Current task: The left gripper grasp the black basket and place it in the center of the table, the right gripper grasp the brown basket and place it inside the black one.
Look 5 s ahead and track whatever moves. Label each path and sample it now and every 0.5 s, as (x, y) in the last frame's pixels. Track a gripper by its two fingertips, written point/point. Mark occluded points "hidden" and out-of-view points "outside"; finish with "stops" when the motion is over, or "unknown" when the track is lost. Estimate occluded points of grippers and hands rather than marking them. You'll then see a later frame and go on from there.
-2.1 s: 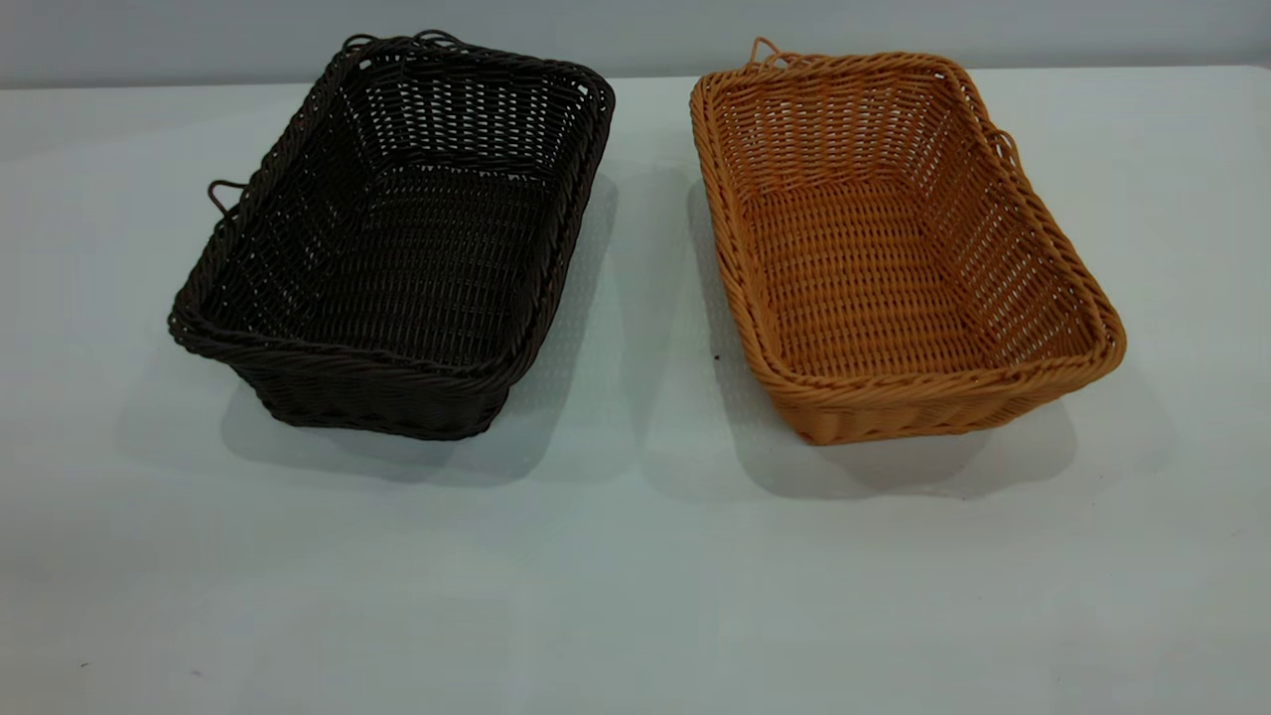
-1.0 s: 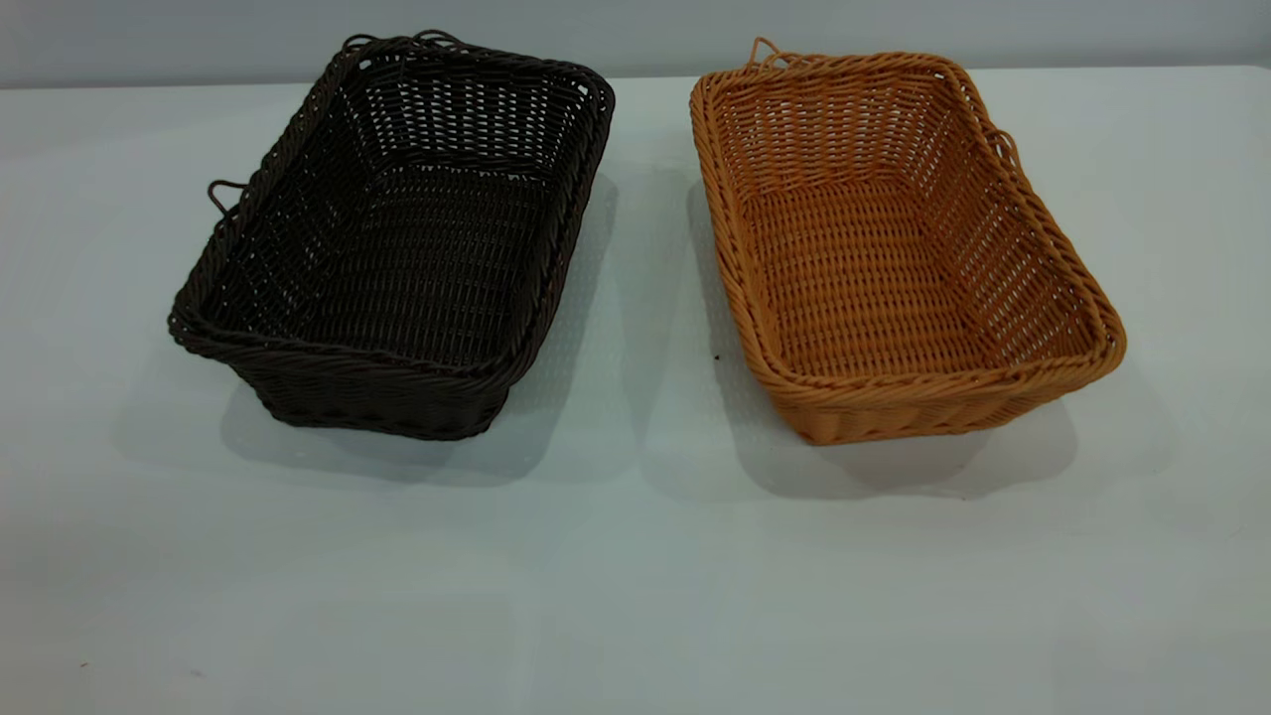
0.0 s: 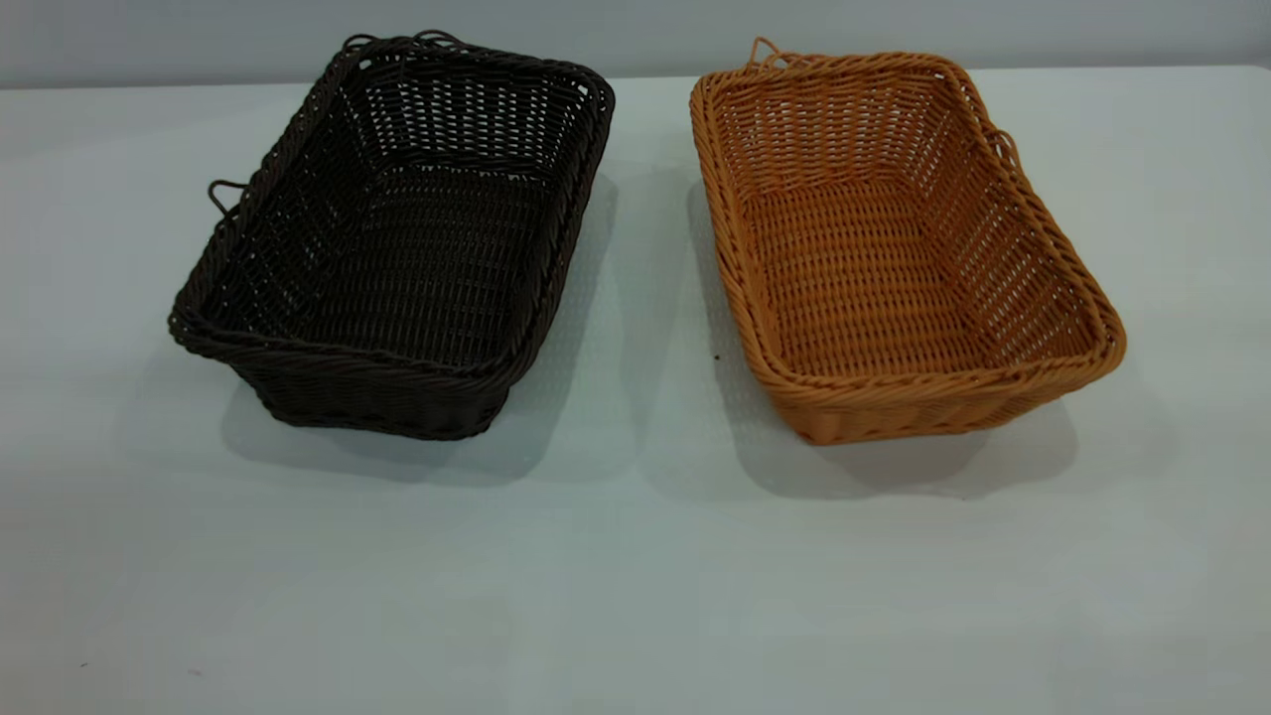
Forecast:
black wicker basket: (395, 238) (395, 238) (395, 238) (395, 238) (395, 238) (394, 239) (390, 245) (390, 263) (436, 299) (492, 326) (502, 336)
brown wicker basket: (898, 244) (898, 244) (898, 244) (898, 244) (898, 244) (895, 243) (883, 233) (865, 186) (846, 43) (858, 12) (858, 12)
robot's left gripper: outside outside outside outside (14, 82)/(112, 76) (236, 116)/(314, 122) (292, 176)/(341, 182) (304, 192)/(313, 195) (441, 150)/(445, 159) (544, 153)/(545, 163) (589, 139)/(590, 192)
robot's right gripper: outside (1215, 220)/outside (816, 313)/(883, 424) (843, 354)/(881, 440) (859, 379)/(890, 461) (858, 379)/(888, 460) (862, 390)/(885, 448) (883, 297)/(891, 315) (964, 115)/(975, 133) (975, 24)/(986, 42) outside/(989, 6)

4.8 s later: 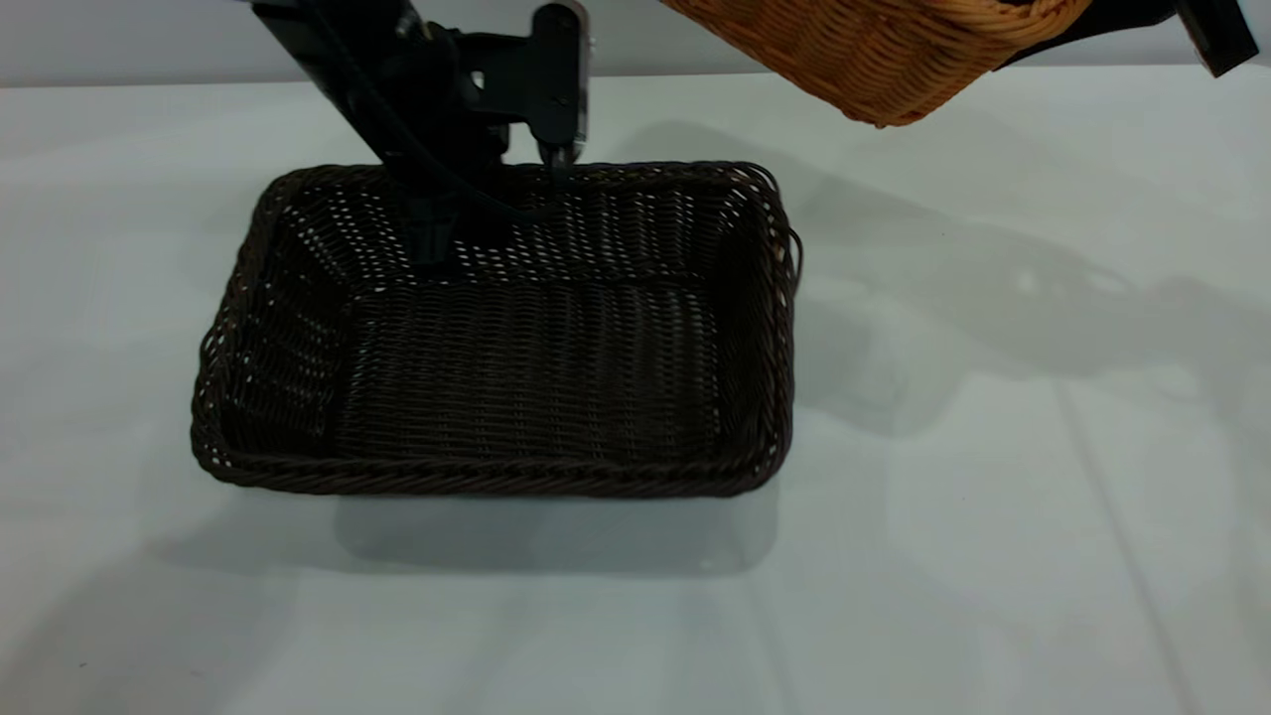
black wicker basket: (498, 332) (508, 344) (508, 344) (508, 344) (508, 344) (510, 349) (522, 356) stops
brown wicker basket: (858, 12) hidden (872, 20) (496, 215) (479, 232) (488, 287) (514, 302) stops
robot's left gripper: (564, 145)/(565, 173) (590, 62)/(589, 136) outside outside outside outside outside outside outside outside outside
robot's right gripper: (976, 20)/(986, 39) outside outside (785, 284)/(805, 293) (734, 315)/(752, 324) (727, 366)/(751, 375) (720, 330)/(812, 351) (795, 68)/(886, 81) outside outside outside

